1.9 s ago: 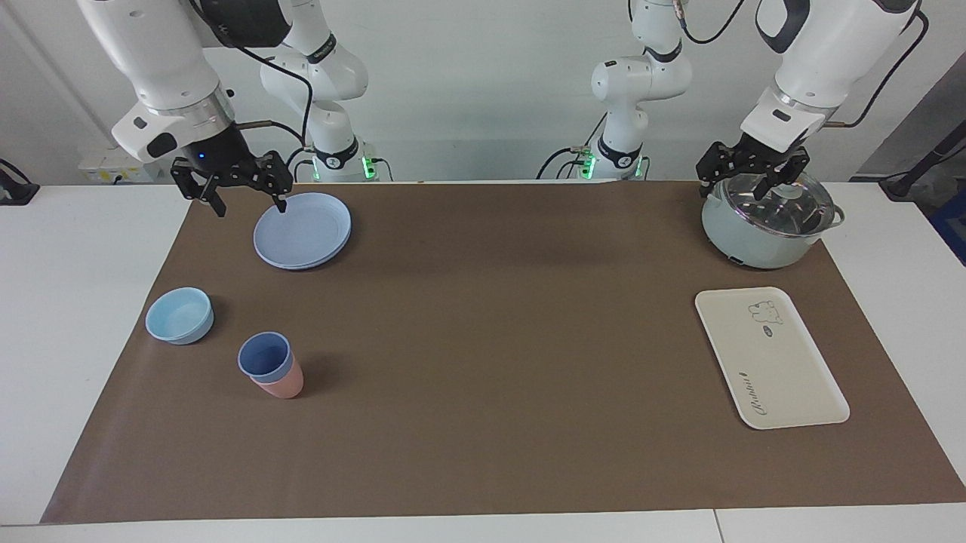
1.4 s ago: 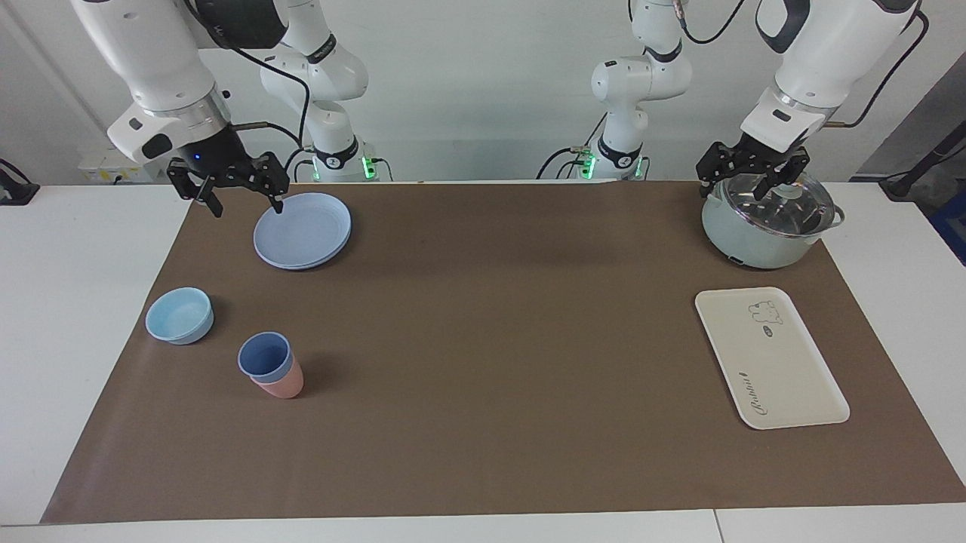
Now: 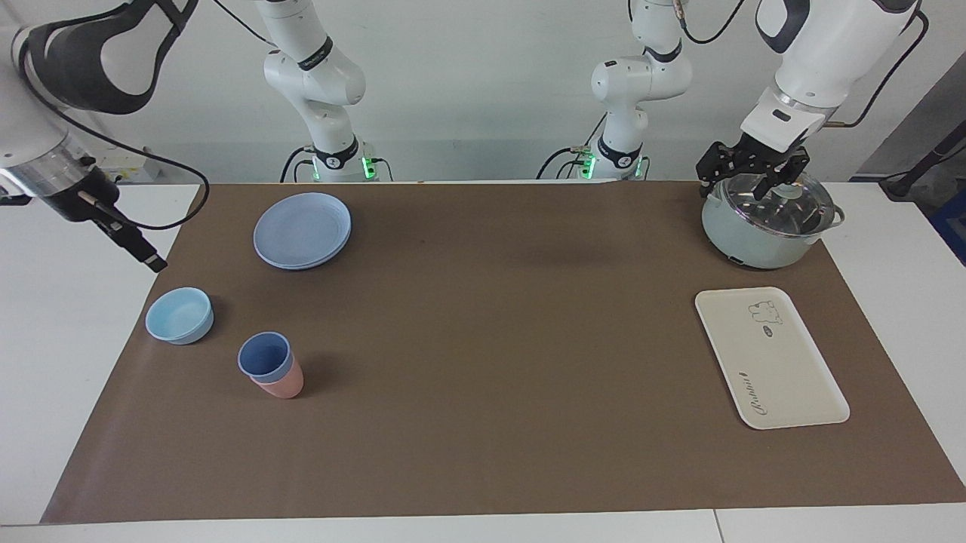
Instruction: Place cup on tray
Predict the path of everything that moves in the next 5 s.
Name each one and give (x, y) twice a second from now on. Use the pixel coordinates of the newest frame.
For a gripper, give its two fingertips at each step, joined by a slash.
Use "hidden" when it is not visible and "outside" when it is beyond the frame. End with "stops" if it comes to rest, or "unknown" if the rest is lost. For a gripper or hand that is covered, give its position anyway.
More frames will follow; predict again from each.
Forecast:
blue cup: (270, 362) (270, 362) (270, 362) (270, 362) (270, 362) (270, 362) (270, 362) (270, 362) (272, 360) (313, 341) (391, 310)
pink cup: (276, 373) (276, 373) (276, 373) (276, 373) (276, 373) (276, 373) (276, 373) (276, 373) (278, 372) (316, 356) (390, 328)
robot's left gripper: (706, 193)/(756, 195) (706, 193)/(756, 195) (706, 193)/(756, 195) (724, 201)/(775, 201) (723, 200)/(774, 200) (722, 200)/(773, 200) (721, 201)/(773, 201) (713, 205)/(764, 206) (708, 205)/(760, 206) (700, 204)/(749, 207) (615, 211)/(659, 207)
robot's right gripper: (136, 244)/(161, 267) (150, 301)/(152, 334) (176, 353)/(168, 392) (202, 356)/(190, 399) (231, 357)/(218, 400) (255, 364)/(243, 405) (272, 361)/(260, 403) (286, 357)/(273, 399) (298, 359)/(287, 393) (320, 347)/(310, 382) (413, 310)/(410, 343)

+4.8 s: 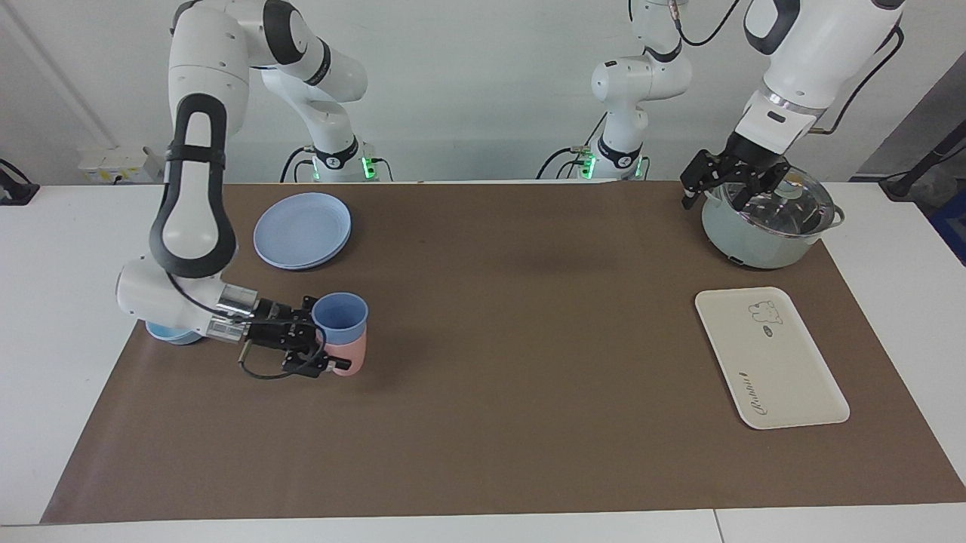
blue cup: (341, 327) (443, 292) (489, 275) (490, 271) (491, 269) (491, 268) (492, 259) (509, 235) (571, 224) (692, 263) (719, 280)
pink cup: (343, 345) (439, 310) (483, 294) (484, 291) (484, 290) (483, 290) (482, 291) (475, 294) (447, 304) (343, 320) (312, 331)
robot's left gripper: (680, 206)/(727, 206) (549, 209)/(589, 206) (513, 223)/(546, 222) (509, 250)/(536, 247) (499, 253)/(524, 251) (504, 258)/(508, 258) (508, 252)/(511, 252) (520, 225)/(522, 225) (592, 209)/(594, 209) (720, 252)/(722, 252) (765, 293)/(767, 293)
robot's right gripper: (366, 328)/(361, 361) (455, 294)/(452, 328) (493, 279)/(491, 312) (491, 277)/(488, 310) (491, 277)/(488, 310) (489, 278)/(486, 311) (488, 278)/(485, 311) (485, 283)/(480, 316) (458, 297)/(447, 332) (363, 310)/(344, 348) (323, 335)/(305, 370)

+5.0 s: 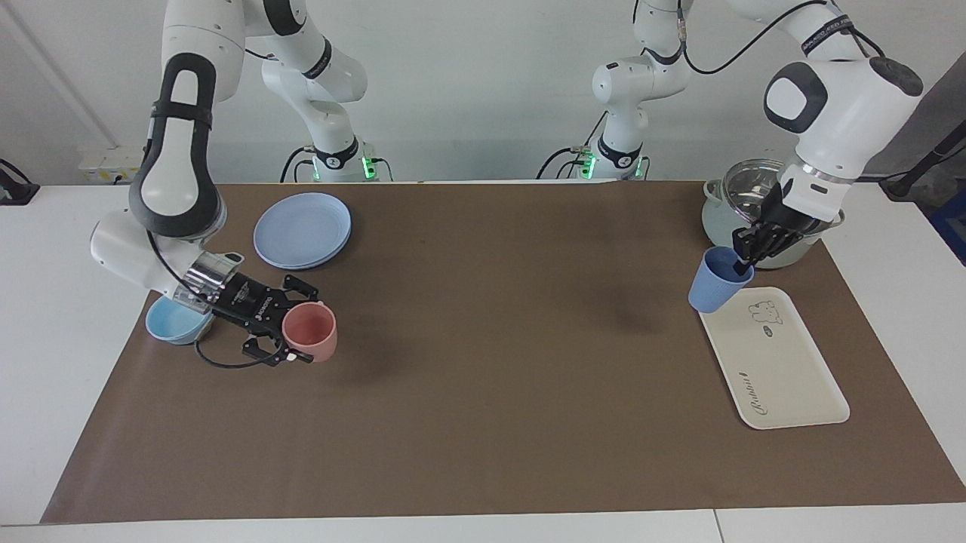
blue cup: (720, 281) (747, 305) (757, 316) stops
pink cup: (311, 332) (292, 341) (287, 342) stops
robot's left gripper: (765, 294)/(767, 294) (769, 307)/(772, 307) (776, 311)/(784, 311) (758, 301)/(804, 307) (717, 260)/(768, 266) (675, 226)/(726, 227) (701, 190)/(755, 191) (711, 194)/(764, 196) stops
robot's right gripper: (322, 336)/(305, 371) (310, 336)/(294, 370) (310, 332)/(294, 365) (306, 328)/(289, 365) (280, 317)/(263, 354) (251, 288)/(246, 322) (280, 281)/(305, 303) (270, 262)/(315, 271) (249, 237)/(301, 239) (233, 226)/(287, 229) (217, 215)/(272, 219)

